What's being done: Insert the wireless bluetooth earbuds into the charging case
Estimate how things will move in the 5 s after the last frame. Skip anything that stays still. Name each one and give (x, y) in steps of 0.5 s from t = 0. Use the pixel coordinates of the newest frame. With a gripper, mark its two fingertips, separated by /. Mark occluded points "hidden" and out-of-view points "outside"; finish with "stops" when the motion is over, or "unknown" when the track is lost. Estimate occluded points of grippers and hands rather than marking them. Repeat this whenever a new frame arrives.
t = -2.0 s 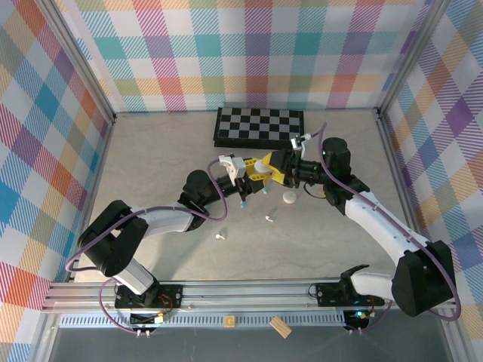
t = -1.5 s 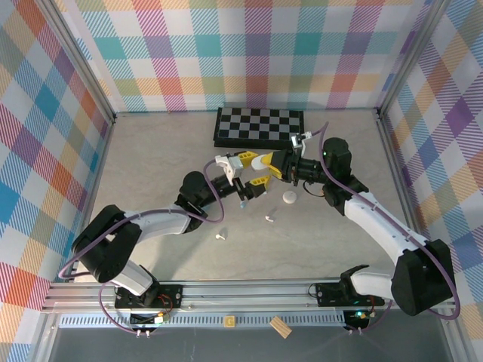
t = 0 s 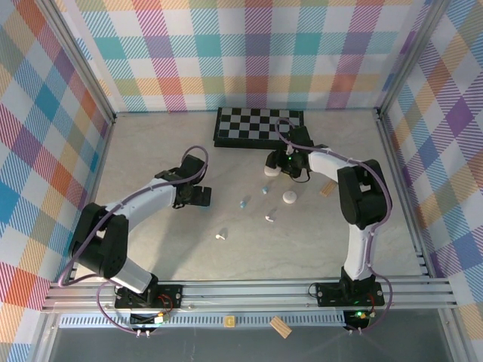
blue charging case: (205, 204) (205, 204) hidden hidden (228, 183) (241, 188) (241, 187) (251, 173) (251, 169) (251, 166) (251, 170)
robot's left gripper: (177, 194)/(203, 197) (196, 198)/(214, 203) (199, 203)/(212, 206) (201, 204)/(210, 206) (227, 185)/(233, 190) (240, 185)/(245, 193) (239, 185)/(246, 196) (233, 171)/(248, 189) (241, 163)/(252, 179) (250, 161)/(257, 174) (252, 163)/(257, 172)
robot's right gripper: (270, 164)/(283, 170) (275, 159)/(291, 165) (276, 164)/(292, 170) (275, 160)/(290, 166) (265, 168)/(275, 175) (244, 180)/(253, 184) (245, 185)/(248, 187) (255, 172)/(256, 175) (256, 167)/(256, 170) stops

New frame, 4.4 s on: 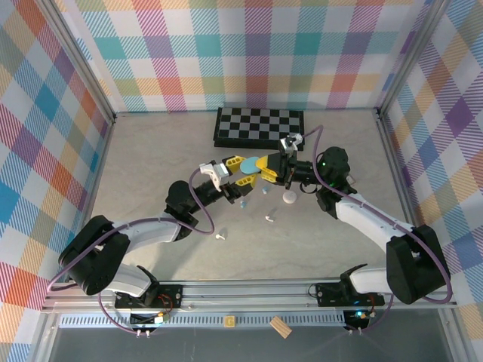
blue charging case: (251, 165) (251, 169) (251, 174) (252, 179) (255, 189) (253, 188) (253, 187) (252, 187) (253, 186) (255, 183) (257, 179)
robot's left gripper: (249, 161)/(256, 174) (251, 163)/(257, 172) (252, 165)/(257, 174) (251, 179)/(254, 189) (253, 187)/(255, 197) (252, 188)/(254, 197) (252, 187)/(254, 197) (252, 187)/(253, 196) (253, 189)/(254, 199) (254, 188)/(255, 197) (255, 185)/(257, 196)
robot's right gripper: (257, 165)/(256, 168) (257, 164)/(256, 167) (258, 160)/(258, 171) (266, 180)/(275, 163) (260, 204)/(264, 176) (258, 198)/(266, 170) (259, 195)/(268, 170) (259, 186)/(270, 163) (258, 181)/(265, 161) (258, 178)/(260, 171) (259, 174)/(259, 173)

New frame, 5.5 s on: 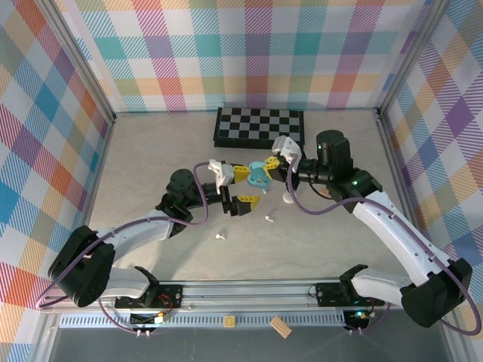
blue charging case: (259, 175) (259, 175) (260, 175) (259, 175) (258, 177) (249, 174) (244, 172) (243, 173) (243, 173) (241, 173) (233, 173)
robot's left gripper: (254, 175)/(260, 198) (258, 177)/(261, 193) (259, 175)/(262, 190) (260, 178)/(262, 188) (257, 179)/(260, 189) (247, 175)/(250, 184) (242, 174)/(245, 184) (242, 175)/(245, 184) (242, 174)/(244, 184) (240, 175)/(243, 184) (231, 175)/(234, 186)
robot's right gripper: (264, 167)/(264, 166) (264, 164)/(265, 164) (265, 167)/(265, 167) (265, 167)/(265, 167) (266, 172)/(273, 156) (289, 157)/(300, 151) (273, 171)/(285, 172) (261, 181)/(270, 182) (260, 187)/(268, 189) (258, 184)/(267, 184) (257, 185)/(265, 181)

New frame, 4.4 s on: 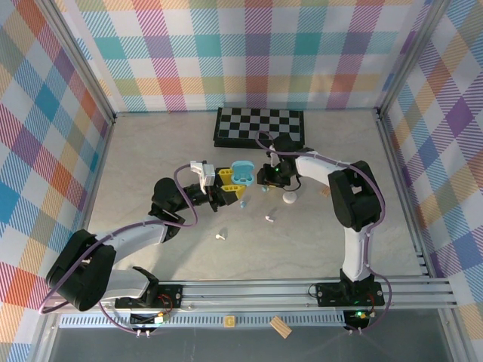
blue charging case: (242, 173) (234, 173) (229, 173) (224, 173) (223, 173) (223, 173) (224, 173) (224, 173) (225, 172) (232, 172) (244, 172)
robot's left gripper: (241, 175)/(244, 185) (233, 174)/(236, 184) (224, 176)/(228, 186) (222, 175)/(226, 185) (222, 175)/(226, 185) (222, 175)/(226, 185) (223, 175)/(227, 185) (223, 175)/(227, 185) (223, 174)/(227, 184) (225, 175)/(229, 184) (240, 174)/(244, 182)
robot's right gripper: (259, 183)/(266, 184) (257, 186)/(266, 182) (258, 189)/(264, 183) (261, 188)/(265, 184) (263, 188)/(267, 183) (265, 189)/(270, 183) (266, 189)/(270, 184) (269, 187)/(272, 184) (269, 185)/(272, 182) (282, 175)/(286, 174) (286, 172)/(290, 171)

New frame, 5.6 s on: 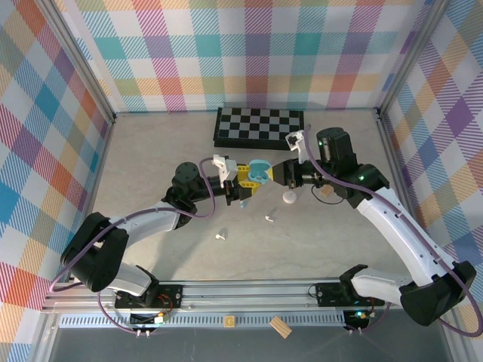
blue charging case: (259, 171) (259, 171) (259, 170) (245, 169) (237, 173) (235, 175) (235, 176) (233, 176) (232, 176) (229, 177) (227, 178)
blue earbud: (265, 175) (263, 175) (263, 175) (250, 174) (242, 178) (240, 180) (240, 180) (239, 181) (237, 181) (235, 182) (232, 184)
robot's left gripper: (257, 174)/(260, 183) (258, 173)/(260, 183) (258, 173)/(260, 183) (244, 171)/(247, 180) (235, 175)/(238, 185) (233, 177)/(237, 187) (233, 177)/(236, 187) (230, 177)/(233, 187) (229, 178)/(233, 188) (229, 178)/(233, 188) (225, 180)/(228, 190)
robot's right gripper: (269, 172)/(273, 171) (265, 173)/(268, 172) (262, 175)/(268, 173) (282, 164)/(293, 164) (257, 185)/(268, 188) (237, 194)/(246, 196) (237, 207)/(245, 208) (236, 201)/(246, 200) (232, 203)/(240, 202) (238, 206)/(247, 204) (234, 210)/(242, 206)

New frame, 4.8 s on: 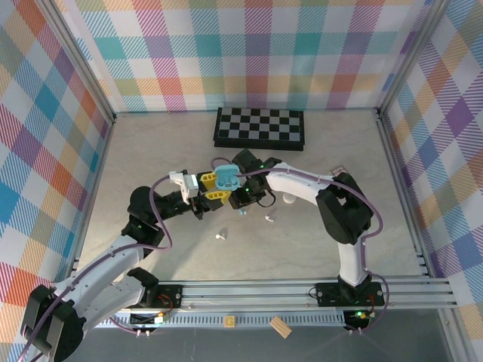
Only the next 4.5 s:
blue charging case: (227, 178) (226, 179) (227, 178) (228, 178) (229, 173) (232, 165) (242, 161) (246, 160) stops
blue earbud: (232, 183) (232, 184) (232, 184) (233, 183) (235, 177) (238, 168) hidden hidden hidden hidden
robot's left gripper: (226, 179)/(229, 189) (225, 180)/(229, 190) (225, 179)/(229, 190) (226, 179)/(230, 189) (226, 177)/(230, 188) (229, 167)/(235, 176) (241, 164)/(246, 172) (245, 161)/(251, 169) stops
robot's right gripper: (234, 205)/(243, 201) (237, 213)/(243, 209) (242, 212)/(247, 209) (245, 208)/(249, 206) (261, 193)/(266, 192) (268, 166)/(272, 165) (256, 160)/(259, 159) (242, 164)/(246, 162) stops

